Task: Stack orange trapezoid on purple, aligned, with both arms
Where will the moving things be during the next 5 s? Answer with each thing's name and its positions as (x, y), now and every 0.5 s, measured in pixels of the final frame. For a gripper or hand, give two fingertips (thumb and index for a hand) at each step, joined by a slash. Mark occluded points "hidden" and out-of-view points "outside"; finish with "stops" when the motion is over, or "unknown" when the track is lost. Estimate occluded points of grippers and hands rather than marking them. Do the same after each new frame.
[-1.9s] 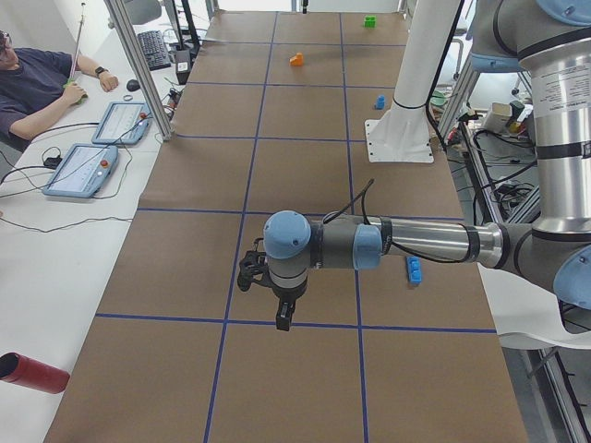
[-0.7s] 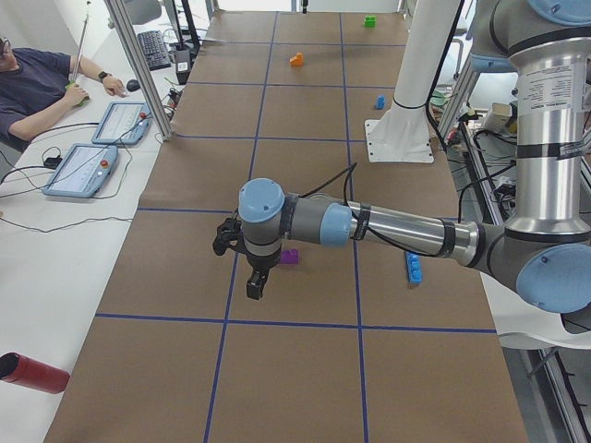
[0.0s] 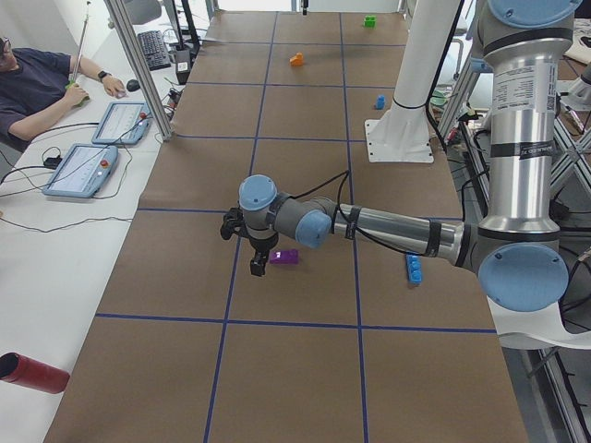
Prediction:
purple trapezoid block: (284, 258) (284, 258) (284, 258) (286, 250) (290, 235) (286, 184) (286, 151) (288, 142) (291, 133) stops
human hand on the left: (78, 85)/(88, 95) (78, 85)/(88, 95) (78, 85)/(88, 95) (78, 85)/(88, 95) (78, 85)/(88, 95) (84, 90)/(95, 99) (88, 95)/(100, 103) (91, 101)/(100, 107) (92, 105)/(100, 111) (66, 82)/(74, 85) (59, 80)/(67, 82)
human hand with wristwatch on the right: (111, 93)/(120, 97) (110, 93)/(119, 97) (109, 92)/(117, 96) (108, 92)/(116, 96) (108, 92)/(116, 96) (103, 85)/(113, 85) (90, 79)/(98, 78) (72, 76)/(74, 78) (54, 72)/(50, 79) (53, 76)/(60, 82) (53, 76)/(63, 80)
robot's left gripper: (262, 272)/(272, 246) (276, 262)/(280, 239) (281, 266)/(285, 244) (284, 260)/(286, 251) (289, 236)/(291, 228) (282, 187)/(284, 180) (286, 146)/(288, 140) (289, 131)/(289, 126) (291, 137)/(292, 132) stops

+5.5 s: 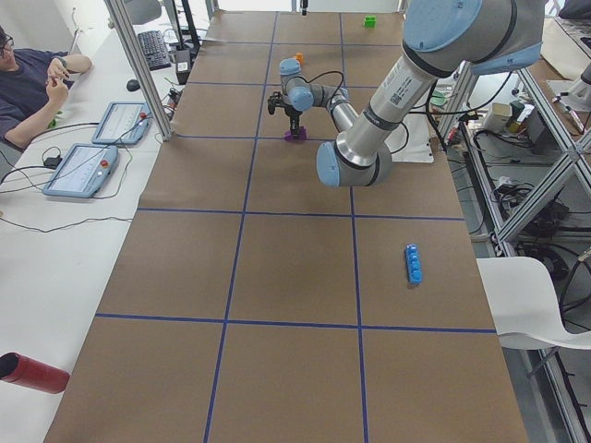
robot's left gripper: (296, 139)/(297, 133) (297, 140)/(298, 131) (294, 133)/(296, 119) (297, 144)/(304, 128) (281, 172)/(295, 154) (278, 181)/(294, 163) (278, 181)/(294, 163) (279, 182)/(294, 164) (278, 183)/(294, 165) (269, 206)/(282, 186) (251, 249)/(268, 225)
robot's right gripper: (304, 17)/(302, 10) (304, 17)/(302, 10) (303, 19)/(302, 12) (302, 30)/(302, 23) (302, 43)/(302, 35) (301, 53)/(301, 45) (297, 60)/(297, 52) (296, 63)/(296, 57) (297, 63)/(297, 60) (295, 61)/(295, 57) (289, 65)/(290, 62)

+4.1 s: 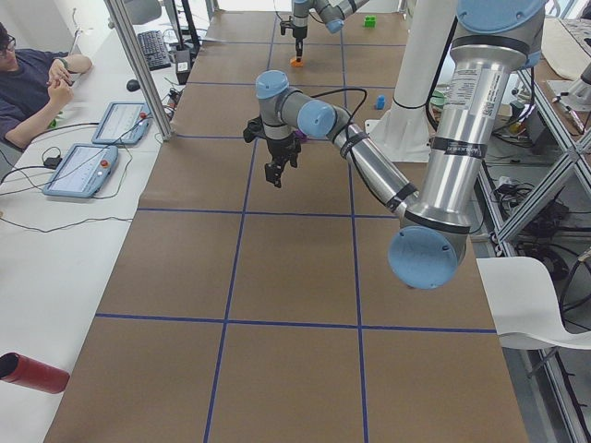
orange trapezoid block: (297, 61) (294, 64) (290, 68) (296, 90) (299, 104) (299, 113) (299, 123) (299, 126) stops
robot's left gripper: (278, 186)/(294, 168) (264, 214)/(278, 193) (252, 258)/(269, 233) (257, 270)/(275, 243) (259, 271)/(276, 244) stops
robot's right gripper: (297, 63)/(297, 60) (294, 60)/(294, 57) (289, 70)/(290, 67) (294, 91)/(295, 87) (298, 113)/(300, 109) (297, 124)/(299, 120) (296, 125)/(298, 120) (297, 126)/(299, 121) stops

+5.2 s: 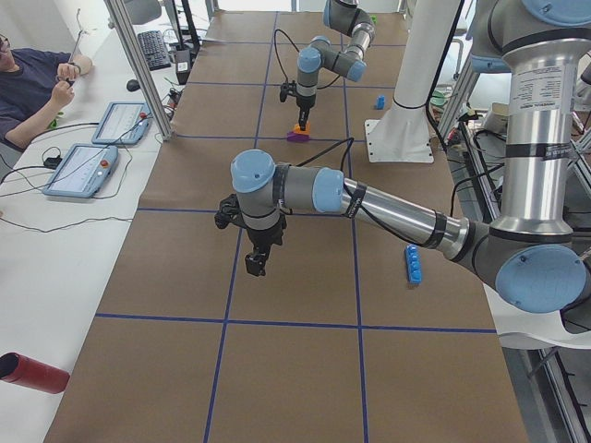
robot's left gripper: (262, 272)/(278, 245) (262, 273)/(278, 245) (265, 276)/(278, 247) (279, 305)/(287, 274) (276, 327)/(284, 293) (270, 324)/(279, 290) (265, 319)/(276, 286) (268, 322)/(278, 288) stops
robot's right gripper: (300, 130)/(301, 125) (300, 131)/(301, 123) (293, 126)/(297, 113) (280, 101)/(285, 90) (273, 70)/(275, 60) (275, 41)/(274, 31) (291, 18)/(290, 9) (305, 12)/(304, 4) stops

